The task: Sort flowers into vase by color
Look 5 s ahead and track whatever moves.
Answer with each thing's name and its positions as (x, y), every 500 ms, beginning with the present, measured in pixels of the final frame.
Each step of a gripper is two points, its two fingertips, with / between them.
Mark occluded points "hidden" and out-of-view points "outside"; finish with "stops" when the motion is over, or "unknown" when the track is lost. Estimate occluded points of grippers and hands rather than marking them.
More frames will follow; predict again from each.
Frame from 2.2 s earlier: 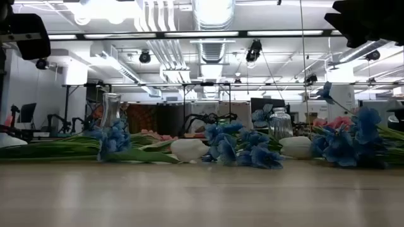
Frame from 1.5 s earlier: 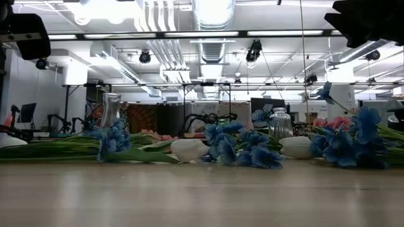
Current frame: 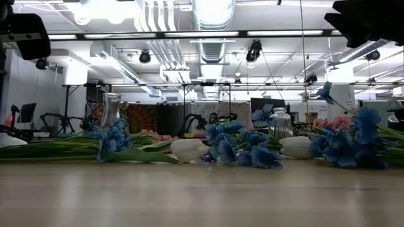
robot's left gripper: outside outside outside outside outside (48, 2)/(48, 2) (90, 28)/(90, 28) (79, 67)/(79, 67) (72, 92)/(72, 92) (53, 117)/(56, 117) (57, 142)/(62, 149)
robot's right gripper: (331, 13)/(324, 21) (331, 13)/(324, 21) (331, 13)/(324, 21) (331, 10)/(322, 27) (317, 13)/(314, 28) (305, 25)/(308, 36) stops

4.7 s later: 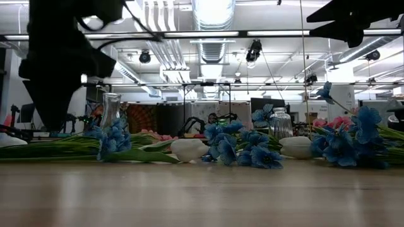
blue flower bunch: (81, 144) (82, 146) (82, 145) (82, 145) (82, 145) (83, 140) (87, 131) (120, 62) (145, 5) (134, 1) (113, 14)
robot's left gripper: (49, 127)/(55, 130) (57, 144)/(61, 152) (48, 128)/(50, 131) (40, 138)/(38, 142) (42, 147)/(41, 154) (44, 153)/(43, 158) (48, 150)/(48, 150) (109, 72)/(109, 72) outside (140, 9)/(140, 9) (113, 18)/(113, 18)

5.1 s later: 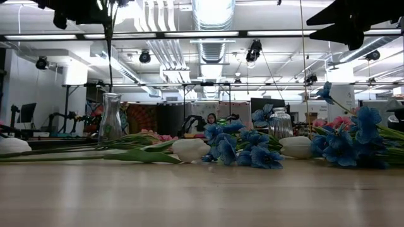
blue flower bunch: (109, 18) (109, 26) (113, 36) (116, 42) (116, 45) (114, 51) (115, 60) (120, 80) (124, 81) (123, 82) (122, 84)
robot's left gripper: (112, 21)/(112, 21) (111, 30)/(111, 30) (115, 40)/(115, 40) (118, 44)/(118, 43) (119, 45)/(119, 45) (115, 50)/(116, 49) (112, 51)/(118, 49) (109, 59)/(118, 56) (97, 57)/(105, 53) (103, 48)/(109, 41) (85, 70)/(90, 62)

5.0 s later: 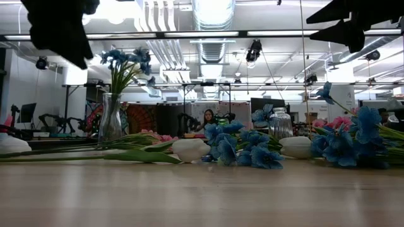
pink flower bunch: (114, 143) (114, 143) (114, 143) (113, 143) (112, 143) (112, 143) (137, 91) (163, 38) (189, 11) (216, 23) (217, 21)
robot's left gripper: (85, 70)/(90, 62) (80, 120)/(89, 124) (82, 134)/(90, 141) (88, 139)/(95, 144) (86, 149)/(92, 153) (91, 150)/(92, 150) (110, 120)/(110, 120) (167, 18)/(167, 18) outside (217, 14)/(217, 14) (220, 10)/(220, 10)
robot's right gripper: (304, 29)/(307, 41) (304, 28)/(307, 41) (304, 28)/(307, 41) (304, 28)/(307, 41) (304, 28)/(307, 40) (304, 28)/(307, 40) (304, 28)/(307, 40) (300, 34)/(302, 45) (269, 11)/(270, 23) outside/(253, 10) outside/(235, 11)

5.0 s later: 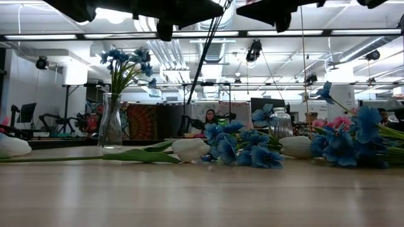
pink flower bunch: (217, 21) (217, 19) (218, 19) (222, 21) (228, 23) (224, 36) (221, 50) (221, 54) (223, 56) (224, 58) (225, 60)
robot's left gripper: (220, 10)/(220, 10) (220, 10)/(220, 10) (220, 10)/(220, 10) (215, 19)/(221, 11) (180, 27)/(186, 17) (158, 30)/(163, 22) (157, 31)/(162, 25) stops
robot's right gripper: outside/(235, 11) outside/(216, 3) outside outside (223, 12)/(224, 12) (221, 21)/(221, 21) (214, 43)/(214, 44) (215, 46)/(216, 46) (217, 47)/(217, 47) (219, 50)/(219, 50) (219, 50)/(220, 52)

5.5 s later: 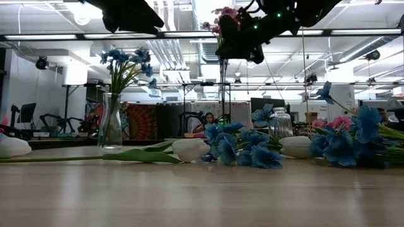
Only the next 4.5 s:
pink flower bunch: (225, 62) (228, 65) (233, 65) (240, 63) (244, 61) (242, 60) (233, 61) (231, 61) (233, 60) (235, 59)
robot's left gripper: (157, 32)/(162, 26) (157, 32)/(162, 26) (157, 32)/(162, 26) (157, 32)/(162, 26) (157, 32)/(162, 26) (157, 32)/(162, 26) (157, 32)/(162, 26) (156, 33)/(161, 27) (185, 23)/(192, 15) (214, 47)/(224, 43)
robot's right gripper: (218, 52)/(222, 54) (218, 51)/(224, 55) (226, 46)/(235, 52) (233, 44)/(244, 51) (242, 39)/(255, 48) (235, 43)/(248, 52) (228, 47)/(241, 55) (235, 37)/(247, 46) (236, 31)/(248, 40) (236, 31)/(247, 40)

